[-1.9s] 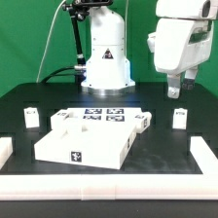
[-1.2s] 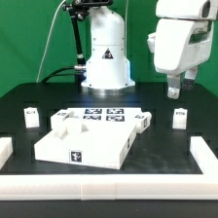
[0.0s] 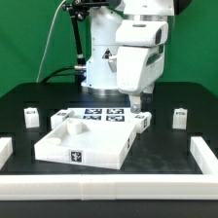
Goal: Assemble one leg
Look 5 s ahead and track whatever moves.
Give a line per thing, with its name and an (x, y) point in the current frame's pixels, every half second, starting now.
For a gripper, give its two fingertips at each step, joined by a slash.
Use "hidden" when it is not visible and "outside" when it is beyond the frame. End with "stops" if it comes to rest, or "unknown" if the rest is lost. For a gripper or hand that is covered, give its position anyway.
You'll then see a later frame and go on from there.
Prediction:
white square tabletop: (88, 142) (88, 142) (88, 142) (88, 142) (88, 142) (88, 142) (88, 143) (92, 144) (99, 147) (108, 149) (135, 153)
gripper: (138, 111)/(146, 102) (134, 116)/(141, 107) (106, 122)/(113, 112) (96, 125)/(105, 115) (104, 135)/(111, 124) (107, 133)/(110, 127) (108, 130)/(109, 129) (108, 130)/(109, 129) (114, 133)/(114, 132) (114, 133)/(115, 132) (140, 139)/(139, 138)

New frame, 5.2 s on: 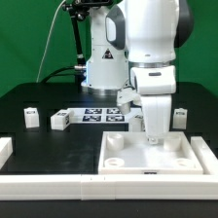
white square tabletop: (149, 155) (153, 156) stops
gripper: (151, 141)/(151, 140) (159, 142)/(158, 141) (159, 146)/(157, 138) (160, 149)/(157, 136) (161, 134)/(160, 123) (160, 128)/(160, 117) (156, 126)/(172, 117) (163, 121)/(190, 115) (165, 119)/(196, 116) (168, 117)/(198, 117) (165, 117)/(194, 118)

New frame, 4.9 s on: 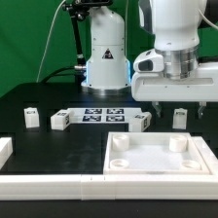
white table leg with tags: (180, 118) (180, 118) (180, 118) (180, 118) (180, 118) (181, 118) (180, 114) (180, 104) (182, 102) (181, 97) (190, 96)
gripper: (166, 117)/(195, 118) (165, 116)/(194, 117) (166, 117)/(194, 119) (167, 118)/(195, 120) (170, 117)/(194, 118) (176, 117)/(188, 118) (175, 112)/(187, 113) (174, 98)/(187, 98) (179, 103)/(192, 104) (173, 99)/(187, 98) (183, 97)/(197, 95)

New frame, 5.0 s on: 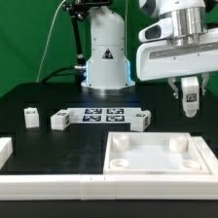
white table leg with tags: (190, 96) (177, 102) (178, 102) (179, 111) (179, 124) (180, 128) (184, 134) (188, 135) (192, 136) (192, 141) (191, 145)
gripper: (183, 97)/(197, 95) (170, 103)/(185, 101) (169, 104)/(184, 101) (170, 117)/(186, 114) (168, 128)/(185, 124) (170, 131)/(188, 127) (172, 137)/(190, 134) (179, 141)/(197, 138) (185, 137)/(202, 135) (181, 144)/(198, 141) (181, 147)/(198, 145)

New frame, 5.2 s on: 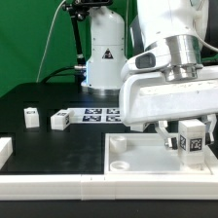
gripper: (179, 148)/(200, 145) (170, 149)/(209, 144) (165, 136)/(205, 131) (167, 134)/(207, 128) (172, 135)/(211, 126) (171, 138)/(210, 129) (182, 136)/(200, 131) (180, 134)/(200, 133) (183, 133)/(199, 136) (183, 132)/(203, 137) (173, 135)/(216, 136)

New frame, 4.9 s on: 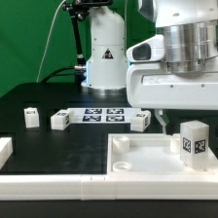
gripper: (174, 134)/(214, 137) (172, 138)/(214, 134) (176, 139)/(208, 133) (183, 138)/(201, 135) (183, 135)/(202, 136) (190, 134)/(203, 138) (185, 132)/(213, 139) (175, 138)/outside (174, 141)/(215, 136) (181, 141)/(207, 136) (185, 138)/(204, 138)

